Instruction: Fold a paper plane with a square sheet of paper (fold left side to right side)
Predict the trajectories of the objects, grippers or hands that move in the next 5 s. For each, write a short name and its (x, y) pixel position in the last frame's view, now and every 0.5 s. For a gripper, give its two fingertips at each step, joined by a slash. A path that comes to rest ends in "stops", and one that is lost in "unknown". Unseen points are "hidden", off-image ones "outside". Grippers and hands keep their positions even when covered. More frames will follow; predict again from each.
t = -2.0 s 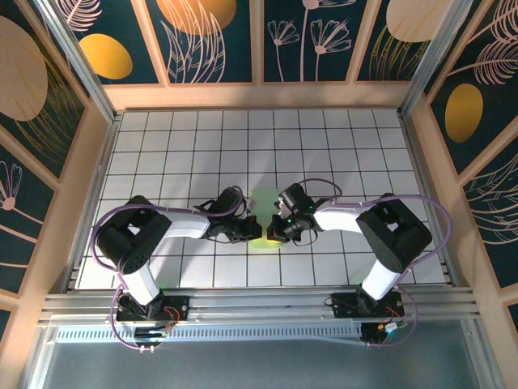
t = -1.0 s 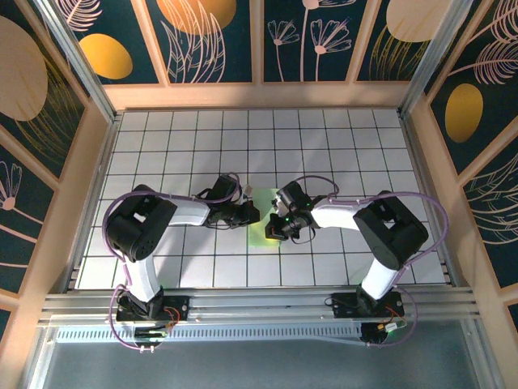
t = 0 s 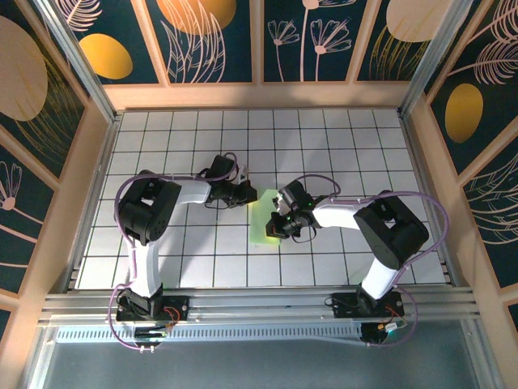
robot's left gripper: (256, 199)/(256, 199) (251, 182)/(251, 182) (244, 183)/(244, 183) (258, 207)/(258, 207) stops
robot's right gripper: (269, 236)/(269, 236) (269, 236)/(269, 236) (272, 234)/(272, 234) (272, 234)/(272, 234) (271, 222)/(278, 224) (281, 234)/(289, 237) (280, 237)/(287, 240) (276, 236)/(283, 239) (275, 233)/(282, 236) (272, 227)/(279, 230) (276, 233)/(282, 237)

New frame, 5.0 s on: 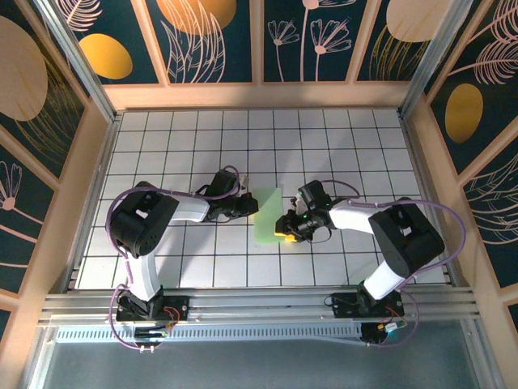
robot's left gripper: (258, 209)/(258, 209) (258, 209)/(258, 209) (258, 209)/(258, 209) (258, 209)/(258, 209) (252, 198)/(263, 200) (269, 227)/(283, 238) (273, 227)/(286, 238) (280, 231)/(280, 231) (276, 228)/(276, 228) stops
robot's right gripper: (276, 233)/(282, 237) (277, 225)/(282, 229) (275, 218)/(280, 222) (276, 208)/(278, 210) (277, 210)/(277, 210) (278, 209)/(278, 209) (278, 210)/(278, 210) (277, 207)/(279, 209) (294, 195)/(300, 198) (285, 235)/(285, 235) (284, 239)/(284, 239)

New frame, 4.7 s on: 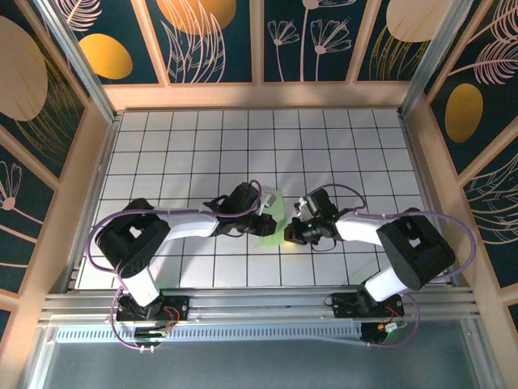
robot's left gripper: (275, 228)/(275, 228) (270, 228)/(270, 228) (263, 226)/(263, 226) stops
robot's right gripper: (284, 239)/(284, 239) (284, 239)/(284, 239) (283, 239)/(283, 239) (283, 239)/(283, 239) (283, 239)/(283, 239) (283, 239)/(283, 239) (283, 239)/(283, 239) (282, 238)/(283, 239) (271, 220)/(271, 220) stops

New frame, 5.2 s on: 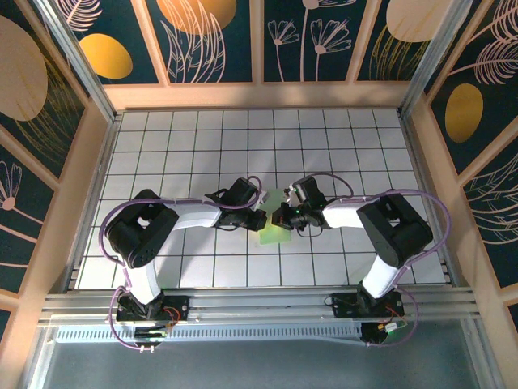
robot's left gripper: (264, 223)/(264, 223) (262, 222)/(264, 222) (261, 215)/(261, 215) (266, 232)/(266, 232) (266, 237)/(266, 237) stops

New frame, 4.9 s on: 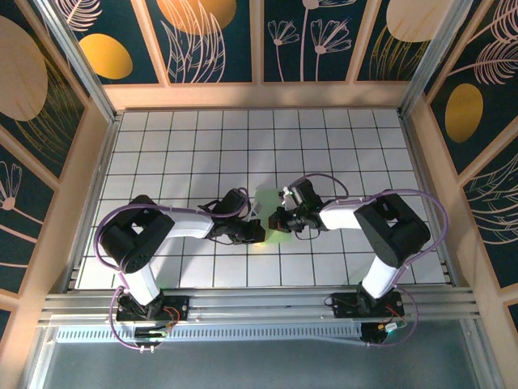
robot's left gripper: (264, 240)/(264, 240) (264, 240)/(264, 240) (264, 240)/(264, 240) (264, 240)/(264, 240) (264, 239)/(264, 239) (271, 231)/(271, 231) (274, 229)/(274, 229) (271, 231)/(271, 231) (269, 235)/(269, 235) (267, 239)/(267, 239) (263, 244)/(263, 244)
robot's right gripper: (269, 226)/(269, 226) (279, 215)/(279, 215) (288, 208)/(289, 208) (274, 219)/(274, 219) stops

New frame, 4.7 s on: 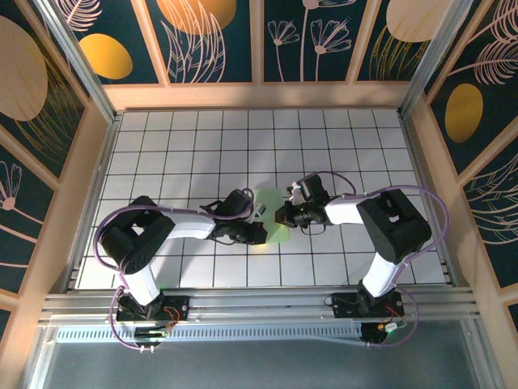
light green paper sheet: (272, 216) (272, 216) (272, 216) (272, 216) (271, 215) (269, 214) (268, 212) (267, 210) (275, 174) (269, 152) (262, 150)
robot's left gripper: (265, 241)/(265, 241) (261, 247)/(261, 247) (248, 227)/(254, 226) (255, 216)/(262, 214) (261, 214)/(261, 214) (258, 209)/(258, 209) (257, 208)/(257, 208) (254, 209)/(254, 209) (231, 190)/(247, 184) (246, 167)/(254, 163) (258, 159)/(259, 159)
robot's right gripper: (275, 221)/(275, 221) (275, 221)/(275, 221) (273, 205)/(281, 208) (281, 194)/(295, 199) (281, 199)/(294, 203) (277, 210)/(287, 215) (267, 211)/(275, 214) (268, 211)/(270, 212) (277, 185)/(277, 185) (276, 151)/(276, 151) (269, 153)/(269, 153)

